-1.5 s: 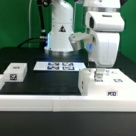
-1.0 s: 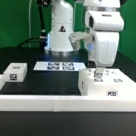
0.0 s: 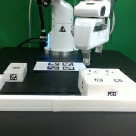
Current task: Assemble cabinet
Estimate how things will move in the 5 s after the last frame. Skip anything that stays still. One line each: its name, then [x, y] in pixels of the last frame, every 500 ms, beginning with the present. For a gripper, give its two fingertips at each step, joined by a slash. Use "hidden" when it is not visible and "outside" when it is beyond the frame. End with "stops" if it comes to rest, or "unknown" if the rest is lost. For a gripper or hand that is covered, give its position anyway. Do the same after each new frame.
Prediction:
gripper: [88, 64]/[96, 59] [84, 64]/[105, 61] [84, 64]/[109, 62] [87, 70]/[112, 69] [87, 72]/[111, 71] [83, 80]/[108, 79] [84, 81]/[108, 80] [86, 82]/[111, 80] [85, 82]/[110, 81] [93, 82]/[100, 81] [93, 82]/[99, 81]

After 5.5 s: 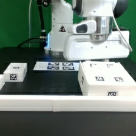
white cabinet body with two doors: [106, 79] [106, 76] [106, 73] [106, 71] [106, 70] [103, 69] [99, 68] stops
gripper: [93, 75]/[100, 74] [93, 71]/[100, 70] [94, 63]/[101, 63] [95, 58]/[102, 57] [95, 51]/[102, 50] [94, 50]/[101, 49] [95, 42]/[102, 41] [96, 42]/[103, 42] [89, 43]/[109, 42] [84, 37]/[111, 36] [76, 39]/[101, 39]

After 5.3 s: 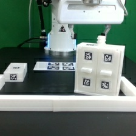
white rectangular cabinet top: [16, 72] [16, 72] [16, 72] [16, 72] [16, 72] [16, 72] [16, 72] [17, 72] [27, 57] [40, 37] [60, 23]
gripper: [76, 39]/[101, 39] [72, 40]/[97, 39] [29, 46]/[54, 47] [18, 47]/[42, 47] [5, 56]/[30, 57] [3, 65]/[28, 66] [3, 70]/[27, 71] [7, 70]/[24, 71] [10, 66]/[27, 66] [26, 40]/[44, 40] [54, 19]/[75, 20]

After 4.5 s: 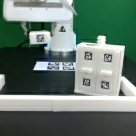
white rectangular cabinet top: [40, 37] [60, 23] [67, 21] [82, 22] [96, 29] [101, 31] [102, 32] [103, 33] stops
gripper: [26, 40]/[44, 40] [54, 19]/[75, 20] [54, 20]/[75, 21] [73, 20]/[95, 21] [83, 27]/[104, 28] [87, 29]/[108, 30] [90, 31]/[112, 32] [90, 35]/[111, 37] [90, 36]/[111, 37] [87, 36]/[114, 37] [89, 31]/[120, 32]

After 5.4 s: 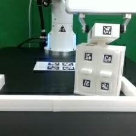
white cabinet body with two doors: [99, 69] [101, 69] [100, 69] [101, 70] [101, 70] [102, 70] [104, 70] [106, 70] [107, 70] [108, 70] [109, 70]
white rectangular cabinet top: [103, 34] [105, 34] [104, 35] [104, 35] [103, 35] [103, 35] [104, 35] [105, 35] [108, 36] [110, 36] [111, 37]
gripper: [89, 32]/[119, 33] [93, 33]/[115, 33] [92, 33]/[114, 33] [92, 34]/[115, 33] [92, 34]/[115, 33] [92, 35]/[115, 33] [94, 35]/[115, 32] [96, 35]/[115, 32] [100, 35]/[113, 33] [103, 35]/[111, 34] [106, 35]/[108, 34]

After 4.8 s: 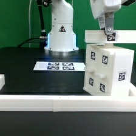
gripper: [105, 35]/[109, 34] [108, 34]/[108, 34] [108, 28]/[111, 26] [107, 27]/[115, 25] [101, 26]/[121, 21] [98, 27]/[127, 22] [97, 28]/[129, 24] [96, 27]/[126, 25] [99, 27]/[120, 25] [102, 29]/[114, 26] [102, 34]/[112, 30]

